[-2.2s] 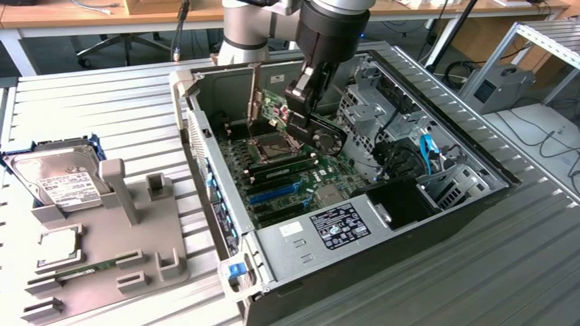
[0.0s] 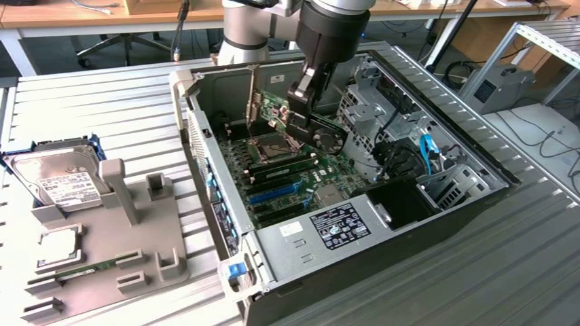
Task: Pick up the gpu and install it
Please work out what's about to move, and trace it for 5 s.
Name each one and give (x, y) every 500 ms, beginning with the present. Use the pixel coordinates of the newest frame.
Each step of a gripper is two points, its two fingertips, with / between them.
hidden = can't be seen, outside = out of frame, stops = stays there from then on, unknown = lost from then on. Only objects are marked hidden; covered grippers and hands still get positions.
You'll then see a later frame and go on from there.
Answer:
graphics card with black fan: (296, 121) (298, 121) (304, 120) (309, 119) stops
gripper: (305, 118)/(301, 124) (306, 118)/(302, 124) (313, 116)/(309, 122) (317, 115)/(314, 121) stops

